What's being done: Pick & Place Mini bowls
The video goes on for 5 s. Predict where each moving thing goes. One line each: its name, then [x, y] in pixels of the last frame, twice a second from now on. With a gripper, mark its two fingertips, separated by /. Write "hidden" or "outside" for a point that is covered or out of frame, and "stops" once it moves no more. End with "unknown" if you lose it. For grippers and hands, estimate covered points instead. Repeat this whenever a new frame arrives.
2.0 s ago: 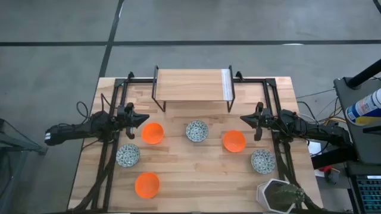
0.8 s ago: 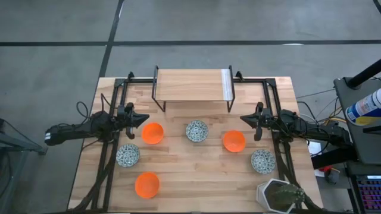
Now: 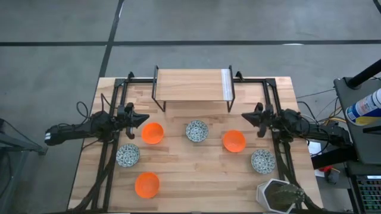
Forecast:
blue patterned mini bowl: [263, 161] [263, 161] [263, 161] [263, 161] [263, 161] [263, 161] [263, 161] [260, 162] [248, 161] [233, 135] [218, 109]
robot's right gripper: [241, 115]/[241, 115] [243, 113]/[243, 113] [252, 129]/[252, 129] [261, 137]/[263, 134] [262, 146]/[262, 142] [261, 153]/[260, 149] [260, 153]/[260, 150] [260, 153]/[260, 153] [250, 154]/[250, 153] [231, 139]/[231, 139] [221, 107]/[221, 107]

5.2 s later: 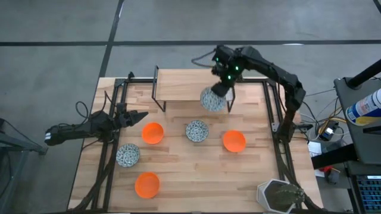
blue patterned mini bowl: [213, 99] [215, 87] [216, 78] stops
robot's right gripper: [219, 94]/[219, 93] [221, 80]/[221, 80] [223, 77]/[224, 77] [225, 76]/[225, 76] [224, 78]/[225, 78] [225, 79]/[226, 78] [224, 78]/[227, 77] [225, 76]/[228, 75] [215, 95]/[216, 91] [203, 122]/[202, 118] [203, 140]/[202, 136]

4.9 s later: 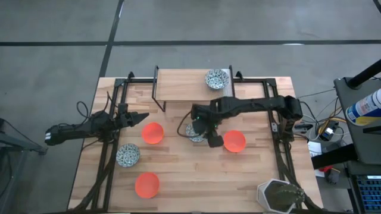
blue patterned mini bowl: [197, 131] [197, 131] [197, 131] [197, 131] [197, 131] [196, 131] [194, 128] [191, 124] [197, 110] [206, 93] [215, 76]
robot's right gripper: [204, 138]/[202, 134] [202, 142]/[201, 138] [202, 145]/[200, 141] [202, 143]/[201, 140] [200, 145]/[199, 142] [199, 142]/[199, 142] [195, 140]/[195, 140] [192, 136]/[192, 136] [196, 106]/[196, 106] [211, 83]/[211, 83] [212, 81]/[212, 81]

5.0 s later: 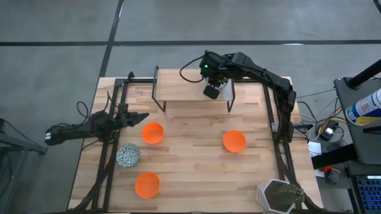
robot's left gripper: [149, 115]/[149, 115] [149, 114]/[149, 114] [149, 114]/[149, 114] [149, 114]/[149, 114] [149, 114]/[149, 114] [149, 114]/[149, 114] [149, 114]/[149, 114] [149, 115]/[149, 115] [148, 115]/[147, 115] [145, 123]/[145, 124] [144, 133]/[145, 136]
robot's right gripper: [212, 81]/[212, 81] [212, 86]/[212, 86] [212, 85]/[212, 85] [211, 86]/[212, 84] [211, 82]/[214, 78] [212, 84]/[214, 80] [211, 84]/[213, 81] [211, 82]/[213, 79] [208, 80]/[210, 77] [202, 82]/[203, 79] [197, 86]/[199, 83]

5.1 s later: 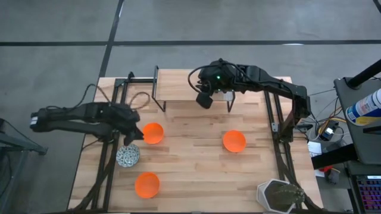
blue patterned mini bowl: [128, 155] [128, 155] [128, 155] [128, 155] [132, 159] [137, 161] [146, 158] [158, 155] [170, 155] [177, 152] [178, 150]
robot's left gripper: [144, 136]/[145, 139] [137, 143]/[137, 147] [136, 142]/[135, 147] [138, 145]/[137, 150] [137, 149]/[137, 152] [138, 153]/[138, 153] [147, 148]/[147, 148] [156, 150]/[156, 150] [168, 152]/[168, 152] [174, 148]/[174, 148] [175, 146]/[175, 146]
robot's right gripper: [196, 87]/[198, 84] [194, 89]/[195, 86] [191, 88]/[193, 86] [190, 89]/[191, 87] [190, 91]/[191, 89] [190, 91]/[191, 89] [187, 109]/[187, 107] [189, 133]/[186, 126] [188, 152]/[183, 144] [189, 157]/[184, 150] [188, 158]/[184, 152]

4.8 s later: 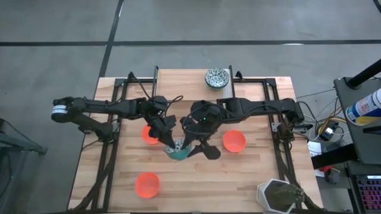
blue patterned mini bowl: [178, 150] [179, 149] [184, 145] [190, 141] [195, 129] [202, 107] [208, 84] [215, 76] stops
robot's left gripper: [174, 147]/[174, 147] [175, 146]/[175, 146] [180, 139]/[181, 138] [182, 120]/[183, 119] [174, 93]/[173, 92] [156, 84]/[152, 84] [146, 81]/[143, 83] stops
robot's right gripper: [188, 157]/[183, 150] [188, 157]/[186, 154] [187, 156]/[187, 156] [189, 149]/[189, 149] [195, 140]/[195, 140] [196, 122]/[196, 122] [202, 96]/[202, 96] [212, 79]/[212, 79] [210, 81]/[210, 81] [209, 84]/[209, 84] [210, 82]/[212, 81]

